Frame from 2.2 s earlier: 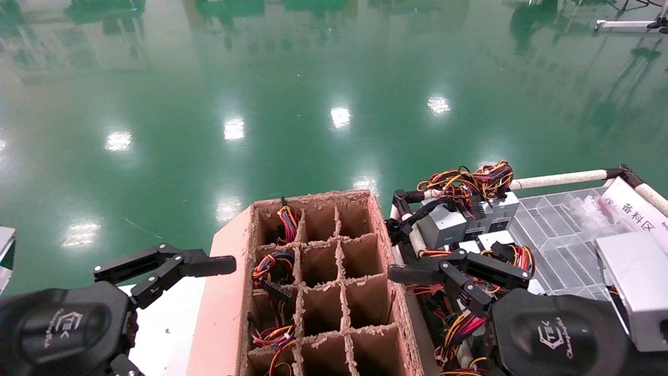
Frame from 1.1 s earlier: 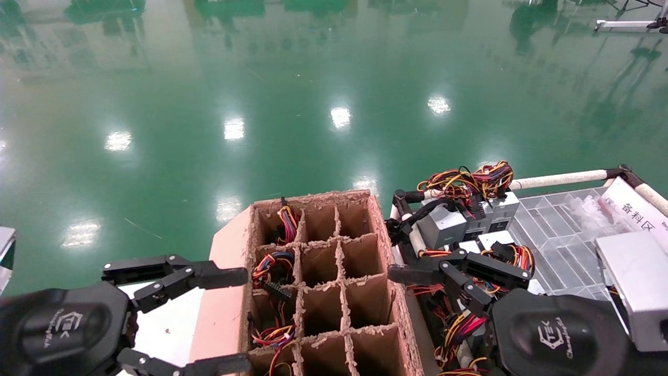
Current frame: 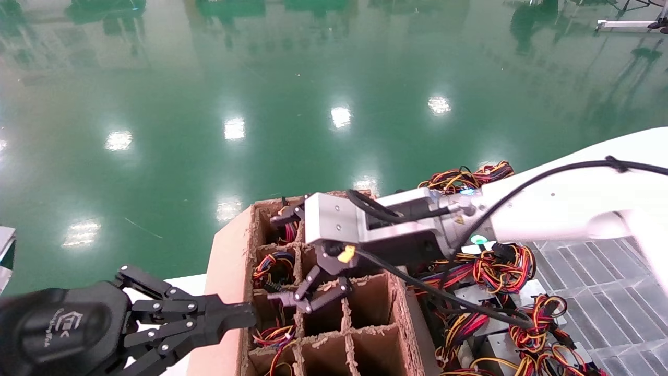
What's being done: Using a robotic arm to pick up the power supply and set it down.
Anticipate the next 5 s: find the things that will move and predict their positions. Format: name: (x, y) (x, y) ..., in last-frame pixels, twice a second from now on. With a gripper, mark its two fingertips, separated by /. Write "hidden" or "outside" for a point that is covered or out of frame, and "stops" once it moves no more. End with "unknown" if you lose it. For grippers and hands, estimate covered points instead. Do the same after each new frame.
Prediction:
grey power supply with cables: (276, 278) (276, 278) (276, 278) (276, 278) (276, 278) (276, 278) (276, 278) (276, 278) (276, 271) (280, 225) (323, 140)
robot's left gripper: (254, 314)/(254, 306) (254, 313)/(254, 307) (254, 321)/(253, 300) (248, 345)/(247, 281) (236, 370)/(237, 267) outside/(234, 263) stops
robot's right gripper: (282, 294)/(283, 237) (288, 289)/(280, 239) (289, 265)/(278, 221) (281, 255)/(271, 216) (287, 256)/(279, 225) (287, 272)/(278, 239) (278, 275)/(271, 249) (279, 271)/(277, 260) (281, 250)/(280, 247) (288, 175)/(288, 172) (314, 77)/(313, 74)

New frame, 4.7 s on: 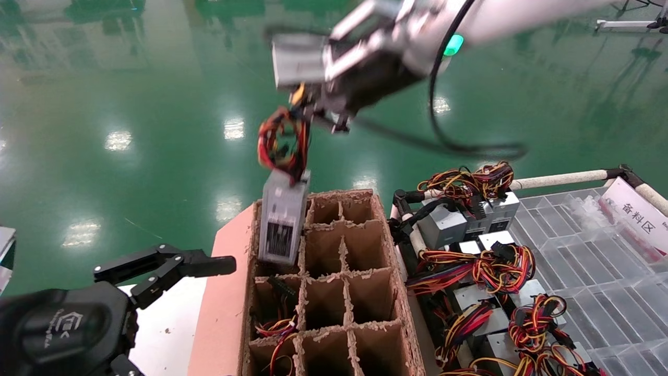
grey power supply with cables: (283, 197) (350, 102) (437, 104) (499, 126) (557, 162) (577, 198) (551, 202) (533, 203) (528, 206) (521, 214) (519, 218)
robot's right gripper: (295, 135)/(295, 132) (341, 44)/(341, 41) (441, 11)/(441, 7) (525, 23)/(525, 19) (596, 86)/(596, 83) (618, 122)/(617, 119) (574, 143)/(574, 140) (555, 146)/(555, 144) (544, 153)/(544, 151) (534, 168)/(534, 166) (534, 177)/(533, 175)

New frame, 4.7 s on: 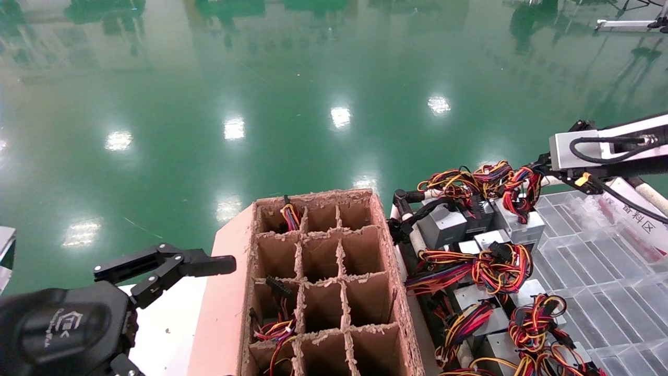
grey power supply with cables: (519, 217) (519, 219) (520, 220) (519, 221) (518, 221) (517, 218) (515, 215) (519, 213) (525, 216) (529, 227) (532, 233)
robot's right gripper: (532, 173)/(532, 171) (536, 179)/(536, 176) (539, 181)/(539, 179) (536, 178)/(537, 175) (530, 178)/(531, 176) (527, 168)/(529, 167) (527, 163)/(528, 162) (542, 159)/(544, 159) (564, 170)/(566, 171) (576, 190)/(577, 191) (571, 216)/(572, 217)

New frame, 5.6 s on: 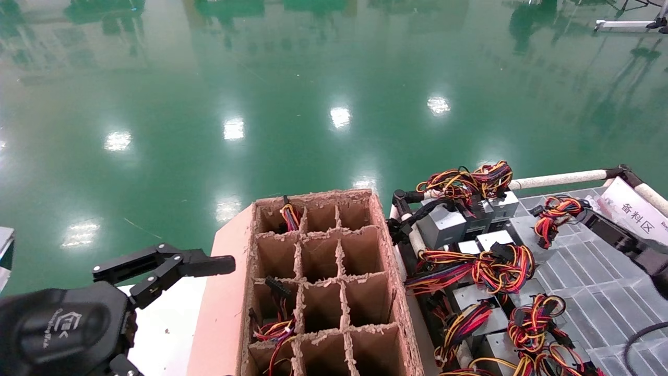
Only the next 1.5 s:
robot's right gripper: (572, 208)/(577, 209) (586, 198)/(604, 197) (552, 190)/(575, 182) (497, 209)/(516, 190)

